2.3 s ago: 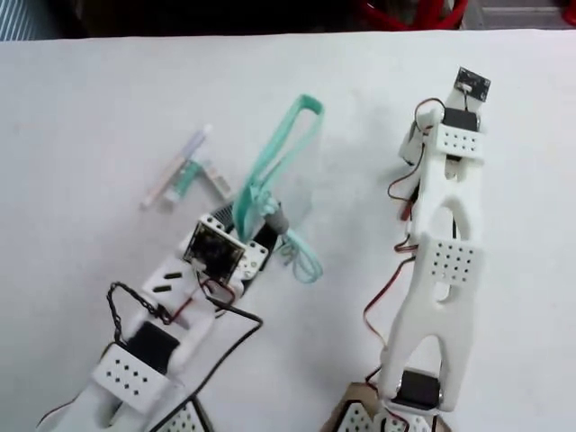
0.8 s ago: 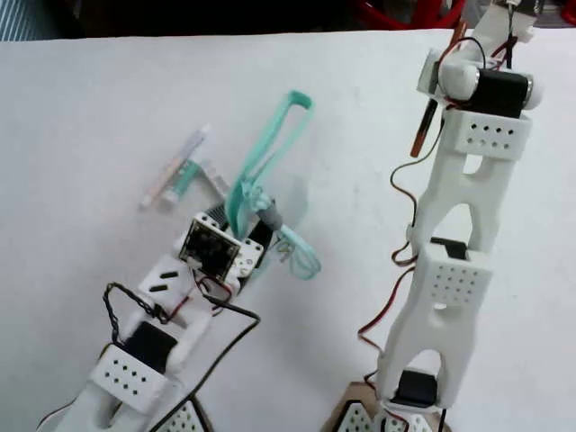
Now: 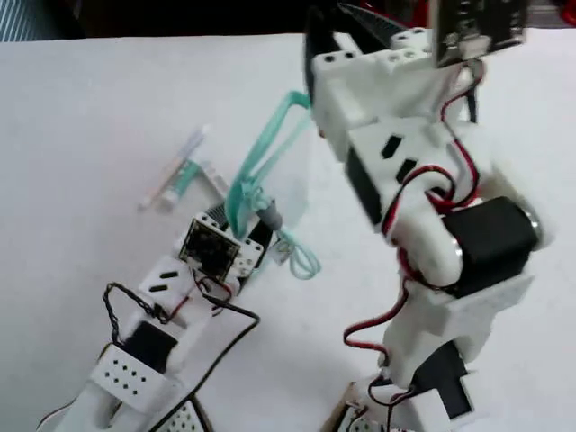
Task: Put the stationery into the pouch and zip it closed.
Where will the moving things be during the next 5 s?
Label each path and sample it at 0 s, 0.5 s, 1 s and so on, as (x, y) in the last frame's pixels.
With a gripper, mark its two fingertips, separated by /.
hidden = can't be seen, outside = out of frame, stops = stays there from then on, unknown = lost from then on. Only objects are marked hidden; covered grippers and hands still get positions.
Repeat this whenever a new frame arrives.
red and black pen: (320, 69) (308, 80) (296, 91) (284, 103) (273, 97) (265, 54) (265, 67) hidden hidden hidden hidden
right gripper: (313, 7)/(337, 4) (299, 38)/(322, 33) (285, 68)/(307, 62) (271, 99)/(292, 91) (259, 92)/(278, 83) (252, 44)/(269, 35) (252, 58)/(268, 50) (263, 83)/(289, 68) (273, 98)/(317, 73) (287, 74)/(332, 59) (300, 80)/(331, 74)

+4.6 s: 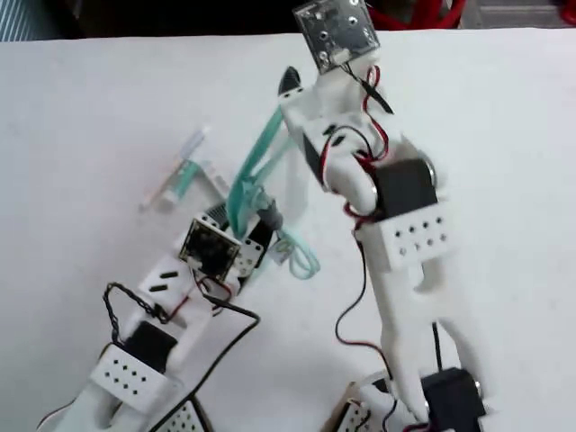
left gripper: (256, 193)/(266, 200) (256, 193)/(267, 200) (259, 193)/(269, 199) (259, 193)/(269, 199) (258, 193)/(269, 200) (258, 193)/(269, 200) (257, 193)/(268, 200) (257, 193)/(268, 200) (257, 193)/(268, 200) (233, 190)/(273, 200) (187, 218)/(242, 243)
right gripper: (291, 67)/(335, 56) (302, 84)/(330, 78) (307, 76)/(323, 77) (312, 70)/(328, 72) (307, 77)/(323, 77) (300, 100)/(322, 96) (300, 106)/(319, 102) (303, 102)/(316, 100) (302, 104)/(311, 101) (320, 112)/(328, 109) (321, 112)/(330, 109)

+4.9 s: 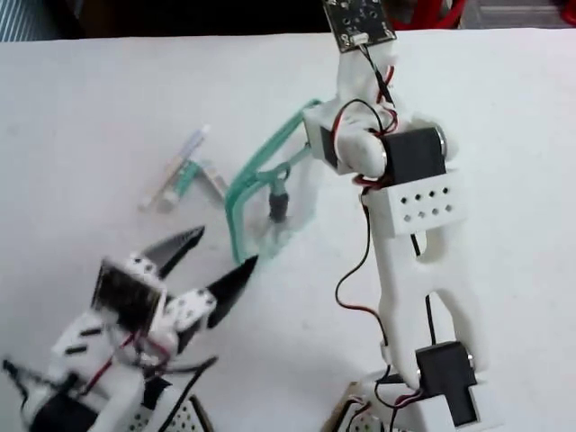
translucent pouch with teal zipper: (276, 183) (283, 182) (292, 180) (308, 178) (308, 178) (309, 178) stops
white and pale blue eraser: (215, 180) (215, 180) (215, 180) (215, 180) (215, 180) (209, 172) hidden (244, 95) (250, 133) (279, 122) (308, 111)
left gripper: (204, 227)/(257, 256) (120, 183)/(183, 194) (187, 137)/(216, 144) (200, 159)/(234, 163) (203, 171)/(225, 168) (202, 163)/(217, 159) (189, 90)/(212, 88) (229, 85)/(265, 89) (237, 119)/(274, 129) (268, 106)/(301, 116) (299, 94)/(328, 102)
right gripper: (320, 112)/(328, 109) (329, 113)/(338, 111) (337, 116)/(346, 113) (363, 117)/(372, 115) (364, 118)/(373, 116) (365, 118)/(374, 116) (365, 118)/(374, 116) (365, 118)/(374, 116) (367, 119)/(376, 117) (370, 119)/(379, 117) (373, 119)/(382, 118)

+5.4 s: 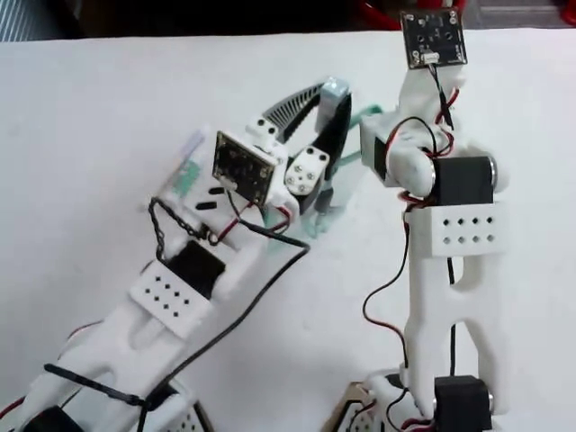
white and pale blue eraser: (331, 103) (329, 121) (340, 126) hidden hidden hidden hidden hidden hidden hidden hidden
green glue stick with white cap: (181, 184) (181, 184) (181, 184) (181, 184) (181, 184) (181, 184) (181, 184) (182, 184) (185, 186) (190, 189) (201, 194)
left gripper: (324, 84)/(350, 92) (320, 104)/(349, 112) (330, 112)/(358, 118) (325, 105)/(359, 117) (220, 72)/(262, 76) (158, 79)/(197, 79) (169, 126)/(196, 129) (179, 165)/(197, 169) (185, 169)/(203, 174) (191, 172)/(210, 179) (199, 175)/(215, 182)

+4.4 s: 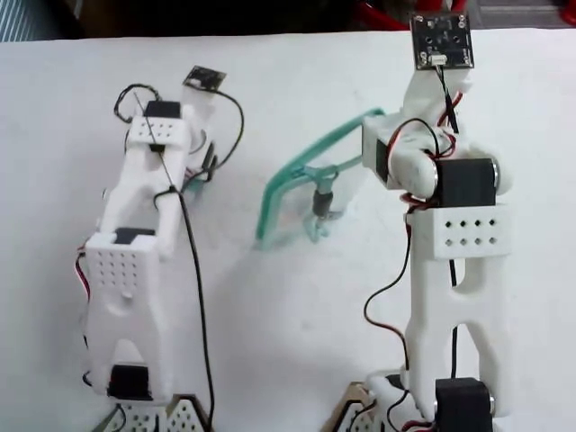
green glue stick with white cap: (187, 188) (199, 193) (210, 198) (219, 201) (218, 205) (216, 206) (214, 203) hidden (226, 83) (291, 94) (323, 104)
left gripper: (190, 172)/(209, 178) (198, 174)/(214, 182) (205, 177)/(220, 185) (214, 180)/(229, 192) (219, 189)/(238, 207) (218, 193)/(231, 206) (216, 192)/(227, 201) (184, 138)/(201, 145) (206, 91)/(240, 95) (278, 84)/(313, 90) (311, 93)/(343, 100)

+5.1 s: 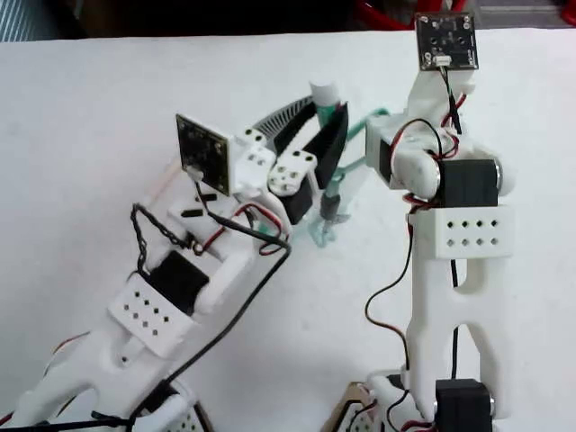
left gripper: (315, 95)/(347, 103) (322, 103)/(352, 112) (306, 103)/(339, 112) (216, 102)/(257, 107) (160, 146)/(185, 146) (170, 155)/(188, 157) (177, 160)/(192, 165) (181, 162)/(191, 167) stops

